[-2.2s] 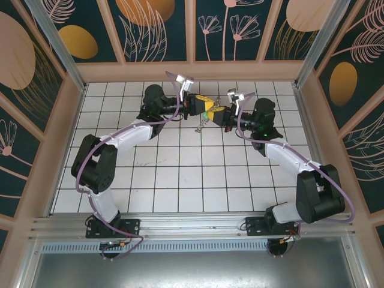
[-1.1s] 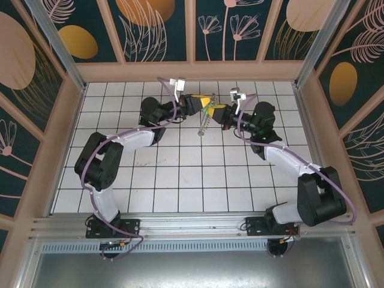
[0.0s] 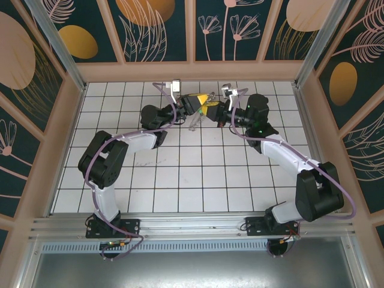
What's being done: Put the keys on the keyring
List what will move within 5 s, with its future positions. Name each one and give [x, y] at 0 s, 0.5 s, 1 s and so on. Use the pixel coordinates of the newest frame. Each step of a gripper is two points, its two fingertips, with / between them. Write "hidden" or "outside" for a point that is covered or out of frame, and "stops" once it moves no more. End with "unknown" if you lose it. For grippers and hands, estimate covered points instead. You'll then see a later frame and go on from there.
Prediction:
oval metal plate with keyrings: [202, 112] [206, 119] [208, 119] [209, 119] [208, 118] [209, 120] [208, 117] [212, 116] [209, 119] [205, 122] [205, 121]
key with green tag: [203, 109] [212, 109] [213, 110] [214, 110] [214, 109] [213, 110] [212, 108] [214, 106] [213, 109] [213, 112] [212, 112]
robot's left gripper: [206, 96]/[206, 96] [209, 99]/[209, 99] [210, 99]/[210, 99] [209, 99]/[209, 99] [209, 99]/[209, 99] [209, 99]/[209, 99] [209, 97]/[209, 97] [201, 89]/[203, 91] [205, 98]/[207, 101] stops
robot's right gripper: [202, 107]/[202, 107] [207, 118]/[210, 114] [227, 109]/[230, 107] [221, 100]/[222, 99] [215, 100]/[216, 100] [214, 99]/[215, 99] [214, 97]/[214, 97] [217, 97]/[217, 97] [213, 102]/[213, 102] stops

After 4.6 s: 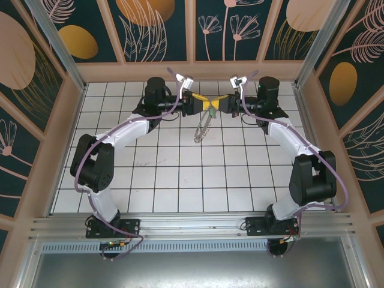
oval metal plate with keyrings: [204, 122] [206, 121] [208, 121] [207, 121] [208, 121] [208, 120] [207, 120] [201, 116] [197, 110] stops
key with green tag: [213, 113] [212, 112] [212, 112] [212, 112] [213, 110] [212, 107] [211, 106] [208, 106] [204, 106] [200, 106] [201, 107]
robot's left gripper: [206, 100]/[208, 103] [208, 99]/[209, 102] [209, 100]/[209, 102] [209, 102]/[209, 102] [208, 100]/[208, 100] [208, 98]/[208, 98] [207, 97]/[207, 97] [207, 95]/[207, 96] stops
robot's right gripper: [212, 102]/[212, 102] [212, 101]/[212, 101] [212, 101]/[212, 101] [212, 101]/[212, 101] [214, 100]/[216, 97] [219, 107]/[221, 104] [211, 108]/[213, 105] [210, 108]/[210, 108] [204, 111]/[204, 111] [199, 109]/[199, 109] [199, 112]/[199, 111]

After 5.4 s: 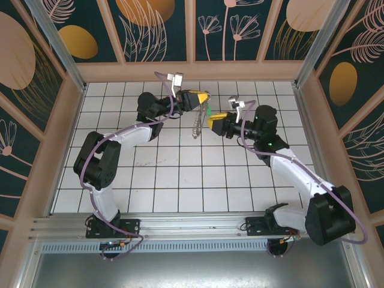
oval metal plate with keyrings: [201, 116] [205, 118] [207, 107] [206, 106] [205, 109] [206, 109] [204, 107] [205, 109] [207, 111] stops
key with green tag: [208, 109] [211, 109] [210, 100] [214, 95] [211, 96] [213, 97] [213, 96] [214, 97] [215, 97] [215, 94] [217, 92]
robot's left gripper: [206, 95]/[206, 95] [206, 95]/[206, 95] [208, 87]/[208, 87] [209, 84]/[209, 84] [209, 85]/[209, 85] stops
robot's right gripper: [208, 121]/[211, 118] [219, 117]/[225, 115] [221, 116]/[228, 113] [214, 111]/[221, 106] [210, 107]/[217, 102] [206, 104]/[213, 98] [208, 101]/[210, 100] [209, 103]/[209, 103] [210, 105]/[210, 104] [211, 100]/[211, 100] [215, 98]/[215, 98]

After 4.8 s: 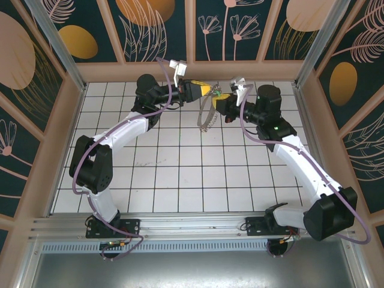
oval metal plate with keyrings: [209, 109] [209, 110] [209, 110] [209, 109] [210, 104] [211, 99] [207, 99] [181, 104] [174, 118] [174, 134] [177, 140]
key with green tag: [217, 93] [217, 90] [217, 86] [217, 84] [218, 80] [219, 77] [211, 80] [188, 91] [186, 107] [191, 125] [196, 136]
robot's left gripper: [209, 87]/[209, 87] [209, 88]/[209, 88] [209, 87]/[209, 87] [209, 87]/[209, 87] [208, 84]/[208, 86] [195, 79]/[197, 80] [170, 78]/[176, 80] [160, 78]/[172, 80] [157, 80]/[170, 81] [157, 84]/[170, 85] [157, 86]/[170, 87]
robot's right gripper: [214, 99]/[214, 99] [215, 94]/[216, 94] [215, 92]/[215, 92] [216, 90]/[216, 90] [217, 85]/[217, 84] [218, 81]/[218, 81] [211, 86]/[211, 85] [185, 95]/[186, 95] [180, 99]/[180, 99] [190, 133]/[190, 133] [193, 137]/[193, 137]

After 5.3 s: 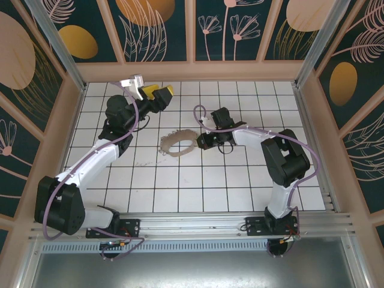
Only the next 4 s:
key with green tag: [199, 141] [202, 151] [203, 157] stops
robot's left gripper: [157, 86]/[170, 87] [159, 87]/[172, 88] [161, 86]/[173, 87] [161, 86]/[174, 87] [133, 99]/[153, 99] [102, 128]/[125, 124] [102, 138]/[124, 134] [102, 130]/[124, 128] [103, 131]/[124, 128]
robot's right gripper: [198, 144]/[198, 144] [202, 156]/[202, 156] [201, 162]/[207, 160] [201, 152]/[215, 149] [228, 120]/[246, 122] [259, 114]/[280, 121] [271, 124]/[291, 131] [259, 131]/[279, 134] [259, 128]/[279, 131]

